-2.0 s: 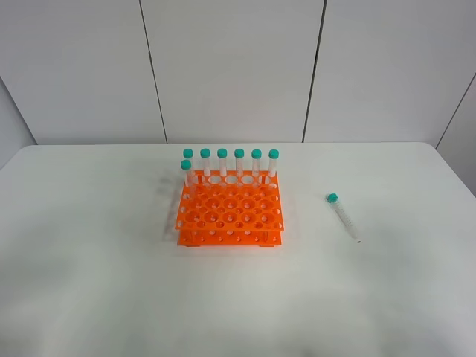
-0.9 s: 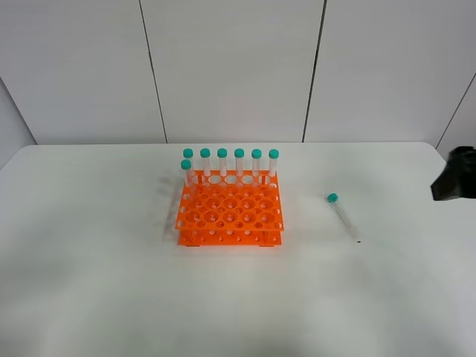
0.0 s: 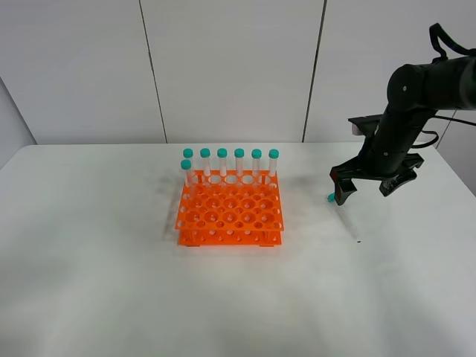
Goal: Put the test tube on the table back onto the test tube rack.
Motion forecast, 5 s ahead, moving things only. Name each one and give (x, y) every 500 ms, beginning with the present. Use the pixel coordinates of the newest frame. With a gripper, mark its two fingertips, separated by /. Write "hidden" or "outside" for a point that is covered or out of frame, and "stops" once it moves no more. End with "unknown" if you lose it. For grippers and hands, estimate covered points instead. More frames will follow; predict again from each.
clear test tube with teal cap: (344, 216) (344, 216) (344, 216) (344, 216) (344, 216) (348, 214) (392, 188) (342, 172) (305, 182) (268, 192) (249, 195)
right gripper: (340, 205)/(385, 196) (333, 216)/(376, 209) (326, 216)/(368, 210) (326, 225)/(366, 219) (340, 226)/(356, 224) (348, 222)/(356, 220) (390, 201)/(399, 198) (340, 196)/(344, 189) (305, 204)/(309, 195) (269, 212)/(275, 201) (251, 214)/(257, 202)

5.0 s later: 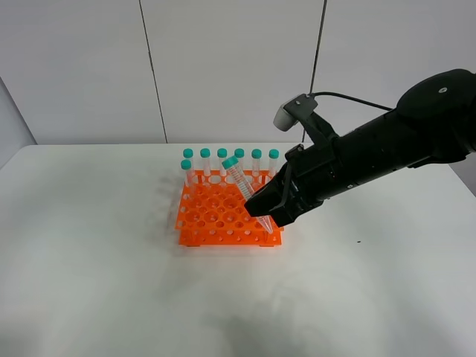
left gripper: outside (152, 126)/(125, 140) (236, 139)/(210, 155) (255, 148)/(230, 162) (256, 151)/(232, 164) (254, 152)/(233, 163) (251, 154)/(236, 162) (248, 156)/(238, 161) stops
right gripper: (251, 214)/(257, 202) (251, 214)/(257, 202) (251, 214)/(257, 202) (249, 213)/(255, 201) (248, 212)/(254, 200) (246, 212)/(255, 198) (244, 213)/(257, 194) (241, 214)/(260, 191) (248, 211)/(271, 177) (291, 187)/(303, 144) (332, 187)/(375, 170)

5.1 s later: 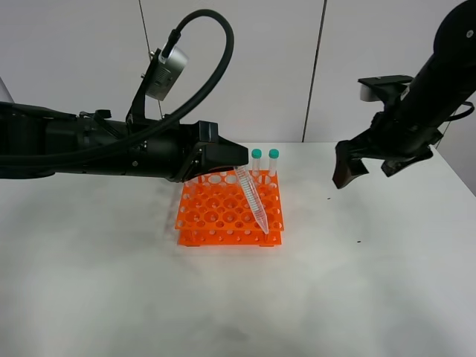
clear test tube with teal cap: (250, 193) (250, 193) (250, 193) (250, 193) (250, 193) (251, 191) (247, 176) (219, 138) (165, 139) (188, 141) (217, 159)
left gripper: (247, 156)/(239, 161) (247, 156)/(239, 161) (247, 156)/(239, 161) (247, 156)/(239, 161) (247, 156)/(239, 161) (247, 153)/(239, 158) (242, 137)/(233, 143) (214, 99)/(204, 108) (172, 122)/(165, 125) (199, 140)/(194, 114) (237, 159)/(227, 138)
right gripper: (338, 187)/(388, 176) (379, 191)/(433, 187) (404, 227)/(445, 222) (455, 273)/(471, 271) outside outside outside outside outside outside outside

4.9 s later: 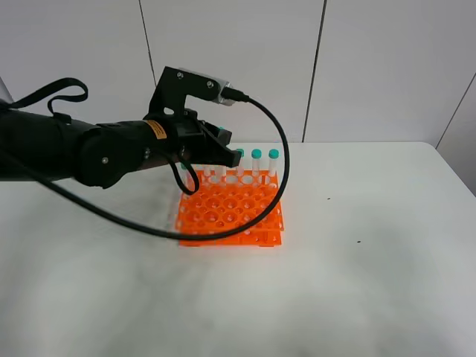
clear test tube with teal cap: (219, 158) (207, 165) (205, 171) (205, 174) (207, 182) (209, 185) (209, 185) stops
left gripper: (239, 159)/(230, 138) (225, 156)/(215, 139) (223, 161)/(212, 145) (225, 164)/(213, 148) (226, 172)/(214, 157) (227, 174)/(214, 161) (226, 175)/(214, 161) (225, 178)/(213, 163) stops

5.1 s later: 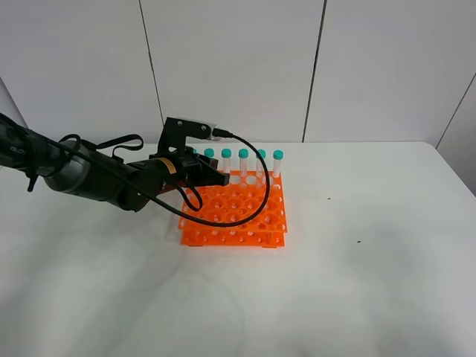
left gripper: (228, 179)/(216, 164) (227, 178)/(216, 164) (225, 168)/(216, 155) (223, 157)/(215, 145) (197, 170)/(198, 155) (151, 190)/(166, 176) (85, 197)/(116, 199) (45, 230)/(77, 229) (0, 284)/(22, 283) outside outside

